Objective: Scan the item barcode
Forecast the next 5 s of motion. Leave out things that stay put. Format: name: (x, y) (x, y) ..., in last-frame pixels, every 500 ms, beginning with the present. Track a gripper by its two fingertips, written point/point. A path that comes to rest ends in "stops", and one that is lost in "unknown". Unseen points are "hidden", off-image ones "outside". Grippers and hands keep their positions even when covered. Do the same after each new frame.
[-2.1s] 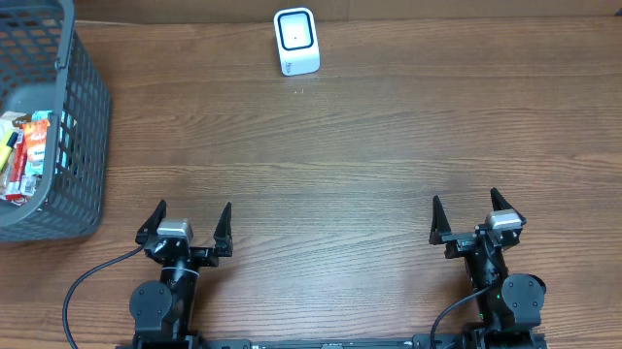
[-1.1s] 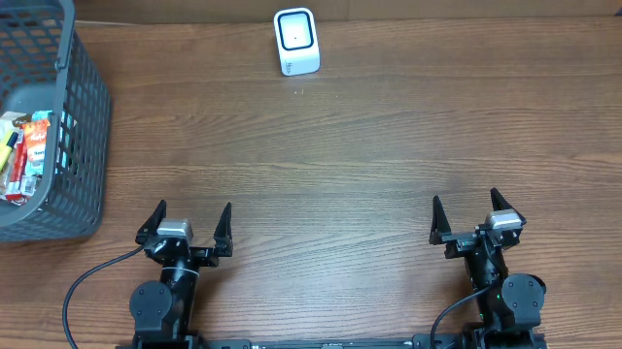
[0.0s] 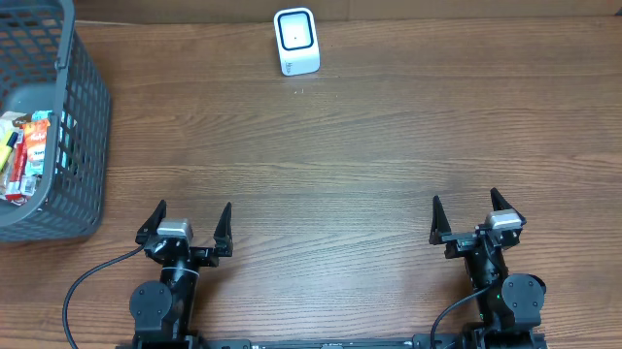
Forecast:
robot's left gripper: (167, 204)/(219, 206) (163, 202)/(216, 203) (129, 195)/(203, 212) (58, 188)/(159, 211) (134, 116)/(196, 119) (107, 85)/(161, 79) outside/(59, 53) outside/(16, 68) outside/(35, 105) (33, 160)/(75, 140) (45, 166)/(81, 149)

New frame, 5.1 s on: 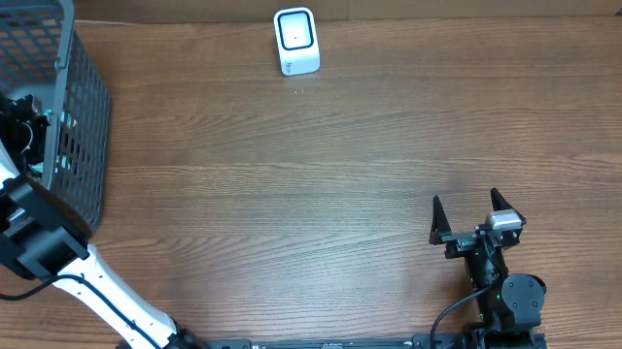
teal packet: (42, 143) (29, 126) (31, 84) (106, 64) (242, 116) (377, 168) (404, 177) (401, 177) (397, 180) stops
small orange packet: hidden hidden hidden (51, 47) hidden hidden hidden hidden hidden (395, 178) (395, 178)
robot's left gripper: (52, 164)/(76, 152) (52, 159)/(69, 151) outside (129, 77)/(156, 73) (293, 125)/(316, 131) (376, 174)/(395, 182) (384, 176)/(403, 184) (384, 177)/(403, 185) (377, 183)/(403, 193) (369, 181)/(413, 198) (380, 153)/(426, 169)

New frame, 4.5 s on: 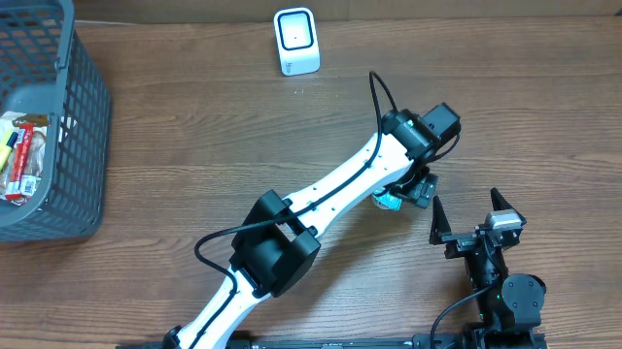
teal packet: (396, 181) (396, 181) (395, 182) (394, 182) (381, 174) (348, 175) (326, 193) stops
small orange packet: (395, 178) (395, 178) (394, 179) (393, 179) (380, 170) (350, 163) (333, 175) (331, 182) (329, 188) (328, 192) (330, 195)
robot's left gripper: (369, 181)/(413, 198) (380, 153)/(426, 169) (373, 165)/(413, 181) (384, 174)/(405, 183) (383, 163)/(399, 170) (332, 145)/(349, 149) (314, 183)/(333, 189) (317, 189)/(336, 194) (334, 190)/(350, 193) (318, 173)/(331, 175) (300, 193)/(301, 193)

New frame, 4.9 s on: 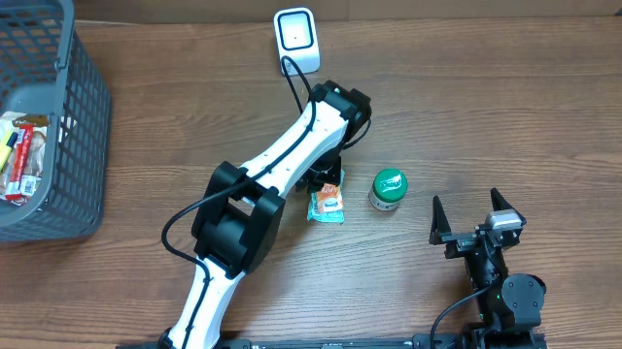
small orange packet: (328, 193) (338, 206) (338, 226) (337, 235) stops
robot's left gripper: (300, 191)/(300, 191) (325, 190)/(325, 190) (319, 138)/(326, 138) (222, 84)/(227, 83) (156, 25)/(165, 23) outside/(40, 12) outside outside/(24, 120) outside/(46, 137) outside/(40, 151) (22, 167)/(46, 160)

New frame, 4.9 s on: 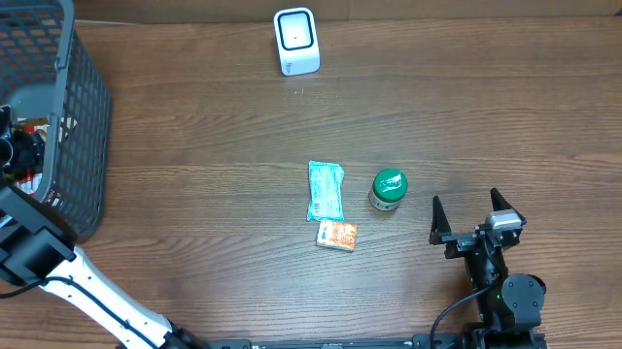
yellow highlighter: (8, 160) hidden hidden hidden hidden hidden hidden (241, 196) (233, 196) stops
red stick packet: (25, 161) (21, 161) hidden (53, 99) (149, 143) (257, 194) (280, 206) stops
beige and brown snack pouch: (29, 160) (26, 161) (11, 118) (40, 89) (157, 137) (261, 192) (281, 201) stops
robot's left gripper: (17, 169)/(48, 160) (33, 163)/(35, 162) (18, 138)/(21, 136) outside (166, 120)/(170, 119) (259, 191)/(262, 190) (262, 204)/(294, 198) (221, 169)/(259, 162) (96, 178)/(144, 155) stops

